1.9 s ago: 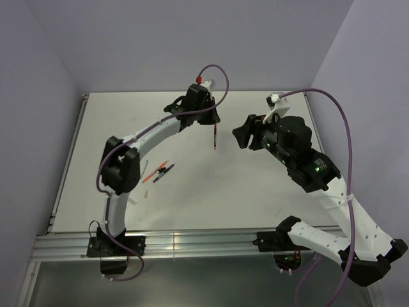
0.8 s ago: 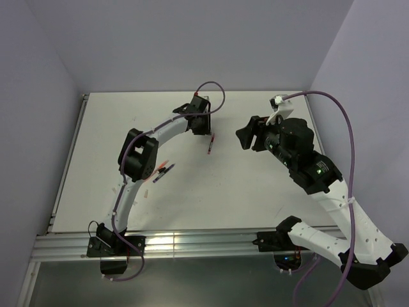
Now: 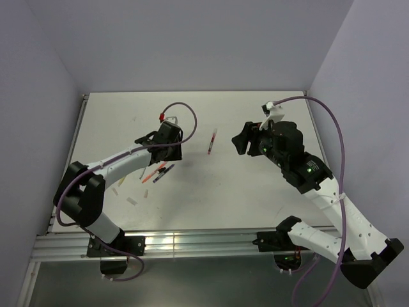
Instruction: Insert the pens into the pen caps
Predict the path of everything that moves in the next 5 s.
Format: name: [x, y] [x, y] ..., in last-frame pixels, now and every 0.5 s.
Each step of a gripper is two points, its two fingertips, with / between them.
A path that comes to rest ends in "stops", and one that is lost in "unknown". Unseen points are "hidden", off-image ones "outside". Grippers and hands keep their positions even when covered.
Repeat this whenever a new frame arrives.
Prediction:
purple pen: [164, 173] [164, 173] [164, 173] [164, 173] [167, 176] [174, 173] [184, 167] [194, 162] [203, 161] [208, 161] [210, 160]
robot's left gripper: [173, 156]/[180, 155] [169, 160]/[176, 161] [170, 163]/[176, 164] [169, 164]/[175, 165] [171, 165]/[175, 166] [174, 165]/[174, 165] [183, 161]/[183, 161] [194, 146]/[194, 146] [201, 143]/[201, 143] [206, 142]/[206, 142] [200, 143]/[207, 141]
robot's right gripper: [233, 139]/[247, 137] [233, 140]/[247, 138] [233, 140]/[247, 139] [233, 141]/[247, 139] [233, 142]/[247, 140] [233, 142]/[247, 140] [222, 149]/[233, 147] [208, 156]/[216, 154] [202, 158]/[210, 156] [199, 159]/[205, 159] [202, 158]/[203, 158]

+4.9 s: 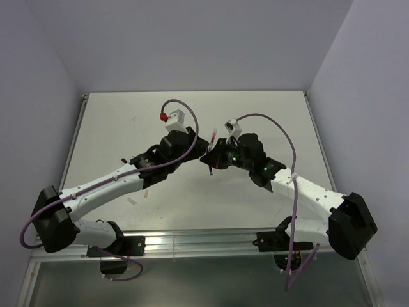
purple pen: [209, 161] [214, 156] [216, 156] [217, 157] stops
robot's left gripper: [203, 143]/[207, 142] [172, 136]/[190, 130] [153, 162]/[168, 157] [136, 183]/[146, 176] [125, 198]/[130, 190] [128, 201]/[130, 197] [127, 202]/[131, 196] [128, 202]/[130, 197] [129, 202]/[130, 198] [130, 199]/[132, 196] [130, 196]/[133, 191]
robot's right gripper: [202, 159]/[202, 159] [208, 156]/[208, 156] [209, 156]/[210, 156] [210, 158]/[210, 157] stops

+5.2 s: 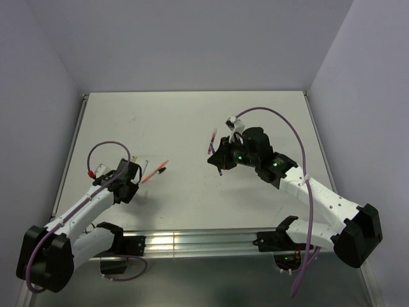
purple pen: [216, 159] [216, 159] [216, 159] [216, 159] [215, 159] [214, 159] [206, 143] [204, 138] stops
clear pen cap: [132, 201] [132, 201] [132, 200] [134, 199] [139, 184] [168, 110] [197, 102] [199, 108] [200, 108] stops
robot's left gripper: [129, 195]/[132, 191] [130, 197]/[132, 194] [131, 198]/[133, 195] [132, 196]/[133, 194] [139, 177]/[139, 177] [169, 107]/[169, 107] [198, 101]/[198, 101] [199, 108]/[199, 108] stops
robot's right gripper: [209, 160]/[209, 160] [208, 160]/[209, 160] [208, 160]/[209, 160] [208, 160]/[209, 160] [208, 161]/[208, 161] [205, 159]/[205, 159] [195, 142]/[196, 142] [194, 139]/[195, 138] stops

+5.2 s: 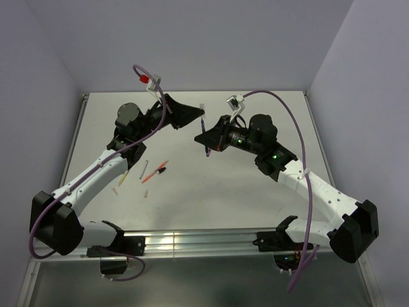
purple pen: [205, 137] [206, 137] [211, 139] [213, 143] stops
clear pen cap: [203, 111] [204, 112] [208, 118] [209, 122] [210, 123] [211, 123] [211, 123] [210, 123] [209, 123] stops
robot's left gripper: [203, 110]/[203, 110] [204, 111]/[204, 111] [209, 118]/[209, 118] [211, 124]/[211, 124] stops
robot's right gripper: [195, 138]/[196, 137] [197, 137]/[197, 136] [202, 139]/[202, 138] [203, 143]/[204, 143] stops

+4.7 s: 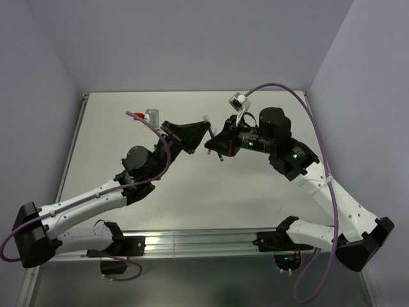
purple pen: [215, 141] [216, 140] [220, 139] [217, 128] [223, 126] [227, 144] [228, 146] [229, 148] stops
clear pen cap: [207, 122] [209, 120] [215, 119] [215, 108] [225, 109] [230, 131] [233, 134] [235, 137] stops
robot's left gripper: [211, 126]/[211, 126] [211, 125]/[211, 125] [211, 120]/[211, 120] [217, 104]/[217, 104] [227, 110]/[227, 110] [230, 137]/[230, 137] [230, 135]/[234, 135] [225, 129]/[230, 129] [181, 146]/[187, 145] [159, 166]/[162, 164] [153, 175]/[158, 169]
robot's right gripper: [206, 142]/[206, 141] [205, 141]/[206, 140] [205, 138]/[206, 137] [215, 145]/[223, 140] [238, 146]/[253, 146] [244, 144]/[259, 145] [243, 144]/[258, 145] [243, 144]/[258, 145] [241, 145]/[255, 146] [237, 147]/[251, 147] [236, 148]/[249, 148]

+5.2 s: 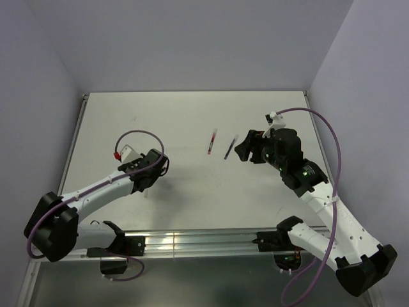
thin white pen: hidden hidden hidden hidden hidden hidden hidden hidden [130, 165] [136, 167] [143, 170]
robot's left gripper: [151, 175]/[156, 168] [150, 176]/[155, 170] [153, 175]/[157, 168] [152, 174]/[156, 167] [154, 171]/[158, 164] [155, 170]/[159, 162] [155, 171]/[158, 164] [157, 157]/[161, 150] [159, 154]/[161, 149] [161, 157]/[163, 153] [162, 163]/[164, 159]
robot's right gripper: [236, 148]/[249, 148] [234, 149]/[248, 149] [233, 149]/[246, 148] [232, 149]/[245, 149] [230, 151]/[243, 150] [228, 151]/[240, 150] stops

